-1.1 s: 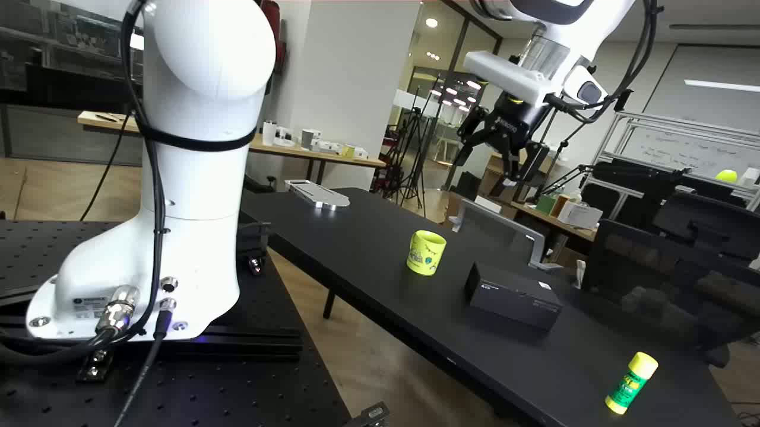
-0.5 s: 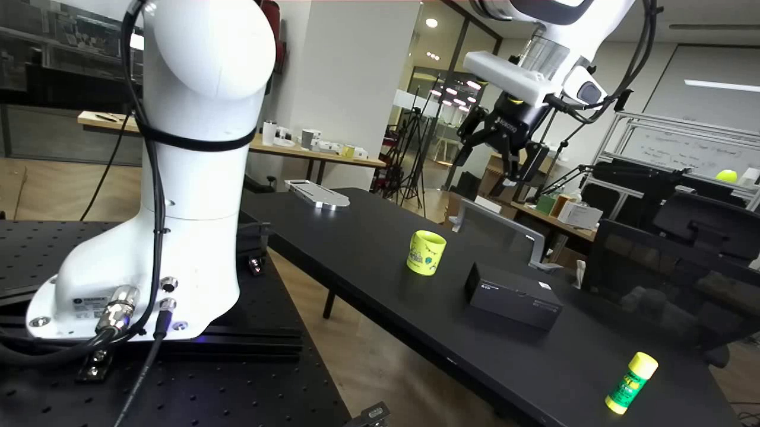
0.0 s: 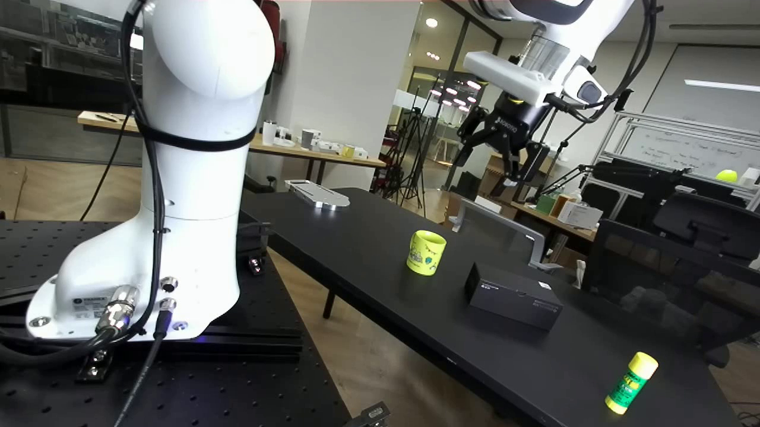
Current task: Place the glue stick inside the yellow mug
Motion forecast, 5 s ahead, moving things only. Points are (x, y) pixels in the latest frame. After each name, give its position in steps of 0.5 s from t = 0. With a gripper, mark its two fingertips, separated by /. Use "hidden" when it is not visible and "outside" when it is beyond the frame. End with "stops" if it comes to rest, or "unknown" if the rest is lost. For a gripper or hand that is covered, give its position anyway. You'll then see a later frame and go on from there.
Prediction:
green and yellow glue stick: (632, 383) (632, 383) (632, 383) (632, 383) (632, 383) (632, 383) (627, 377) (621, 370) (614, 353) (599, 269) (526, 217)
gripper: (495, 195)/(461, 168) (556, 211)/(505, 194) (554, 211)/(504, 195) (605, 241)/(550, 221) (674, 299)/(617, 271) (705, 363)/(648, 327) (682, 395)/(632, 356) (651, 398)/(619, 369) (629, 366)/(615, 352) (620, 278)/(606, 268) (536, 215)/(525, 210)

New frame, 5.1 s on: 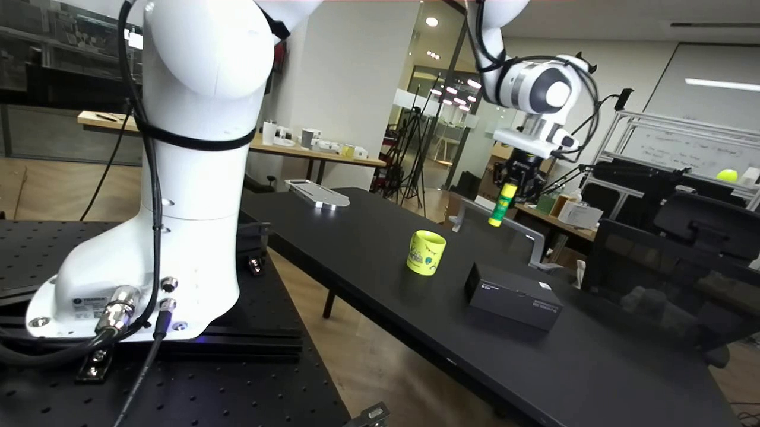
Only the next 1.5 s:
green and yellow glue stick: (502, 205) (452, 202) (440, 212) (432, 227)
gripper: (512, 208)/(502, 203) (458, 204)/(448, 200) (447, 213)/(437, 208) (440, 228)/(431, 223)

